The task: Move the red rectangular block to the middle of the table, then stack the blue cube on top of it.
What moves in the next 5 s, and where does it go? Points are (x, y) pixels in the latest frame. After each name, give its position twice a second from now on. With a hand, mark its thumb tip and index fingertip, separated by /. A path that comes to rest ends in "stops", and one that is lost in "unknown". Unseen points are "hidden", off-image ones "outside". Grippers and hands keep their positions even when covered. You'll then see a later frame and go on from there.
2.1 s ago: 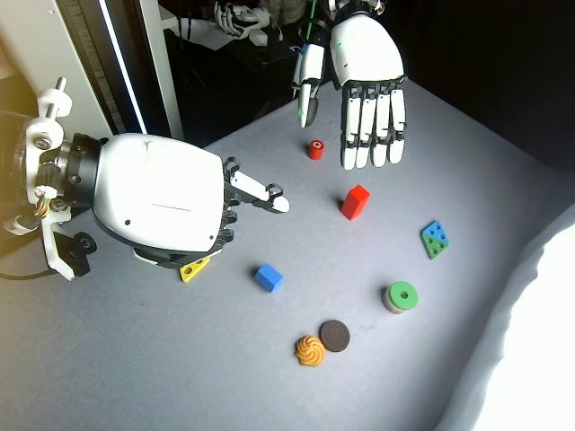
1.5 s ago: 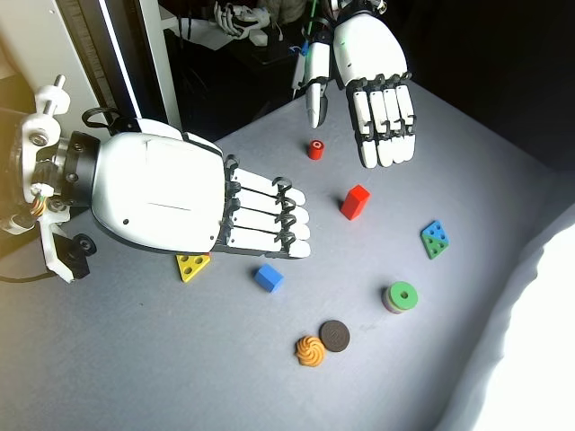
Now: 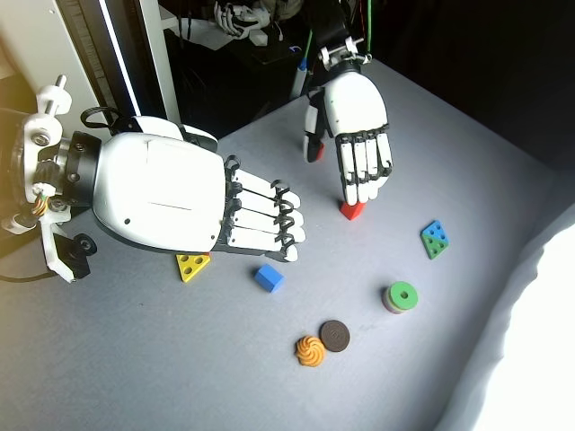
red rectangular block: (355, 202) (355, 202) (355, 202) (355, 202) (355, 202) (356, 202) (358, 202) (357, 201) (356, 203) (343, 207) (332, 211)
left robot hand: (217, 146)/(300, 201) (216, 147)/(299, 202) (215, 149)/(297, 203) (215, 151)/(295, 205) (215, 154)/(292, 206) (215, 154)/(292, 206) (215, 153)/(293, 206) (215, 153)/(291, 207) (215, 153)/(293, 206) (215, 153)/(292, 207) (217, 157)/(294, 213)
right robot hand: (310, 162)/(351, 204) (318, 173)/(359, 217) (326, 182)/(366, 225) (335, 188)/(368, 228) (344, 194)/(370, 231) (349, 195)/(367, 223) (352, 195)/(363, 213) (350, 194)/(359, 212) (349, 195)/(360, 214) (338, 199)/(348, 218) (326, 203)/(336, 222)

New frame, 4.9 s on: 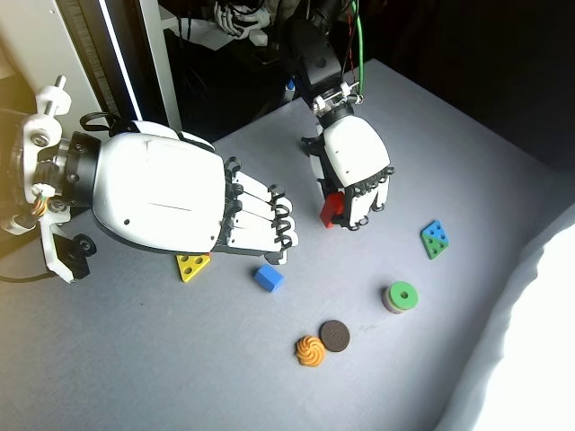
red rectangular block: (333, 210) (326, 216) (326, 218) (324, 220) (325, 221) stops
left robot hand: (215, 154)/(292, 207) (227, 169)/(301, 233) (228, 176)/(302, 241) (228, 173)/(303, 237) (228, 171)/(303, 235) (229, 169)/(302, 235) (230, 169)/(303, 235) (228, 170)/(302, 235) (228, 173)/(302, 237) (228, 193)/(303, 246) (247, 215)/(305, 252)
right robot hand: (328, 202)/(338, 221) (320, 207)/(331, 228) (319, 209)/(330, 230) (317, 210)/(328, 232) (318, 212)/(328, 233) (318, 213)/(328, 234) (315, 214)/(329, 236) (306, 223)/(338, 251) (308, 222)/(357, 251) (322, 206)/(383, 236) (343, 187)/(411, 215)

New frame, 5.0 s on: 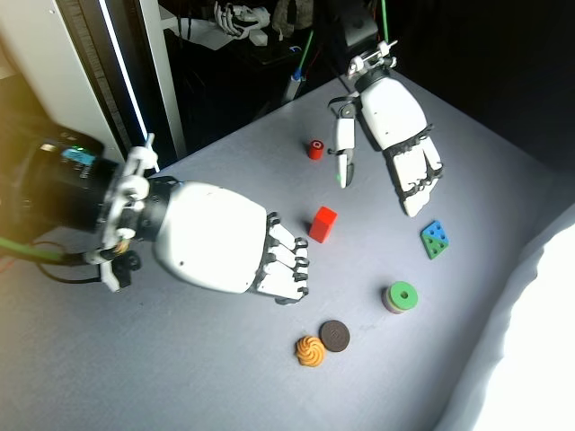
left robot hand: (247, 215)/(305, 252) (253, 235)/(295, 256) (247, 253)/(286, 272) (247, 260)/(285, 275) (258, 254)/(293, 267) (274, 260)/(307, 274) (261, 268)/(296, 282) (258, 269)/(289, 284) (260, 270)/(289, 282) (257, 272)/(284, 283) (258, 274)/(281, 283)
right robot hand: (343, 187)/(411, 215) (365, 172)/(429, 193) (355, 164)/(419, 179) (356, 163)/(420, 174) (354, 162)/(418, 174) (354, 162)/(419, 174) stops

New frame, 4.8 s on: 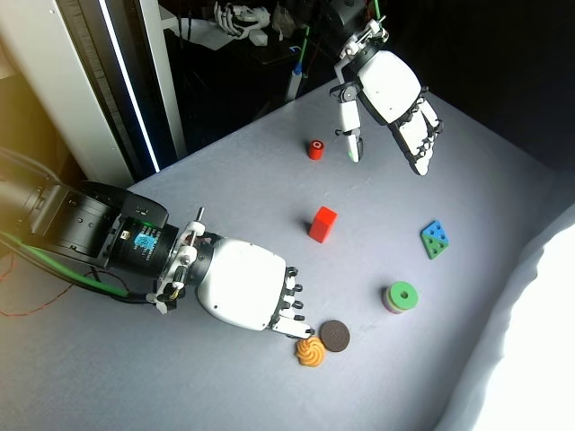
left robot hand: (257, 274)/(281, 284) (258, 273)/(280, 282) (260, 273)/(279, 281) (286, 258)/(307, 264) (329, 218)/(350, 224) (357, 184)/(377, 188) (352, 184)/(373, 189) (348, 190)/(369, 194) (346, 193)/(367, 198) (342, 195)/(364, 200) (338, 197)/(359, 202)

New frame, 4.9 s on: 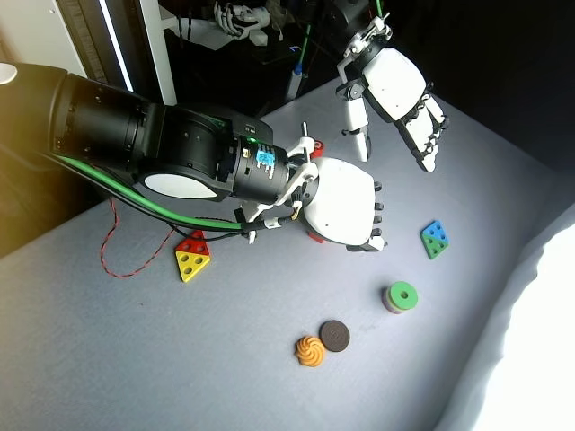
left robot hand: (340, 197)/(361, 201) (331, 199)/(353, 206) (326, 201)/(348, 208) (326, 201)/(347, 208) (324, 199)/(351, 206) (322, 197)/(358, 205) (321, 194)/(365, 204) (316, 183)/(379, 216) (289, 187)/(372, 234) (247, 201)/(334, 245) (239, 199)/(312, 236)

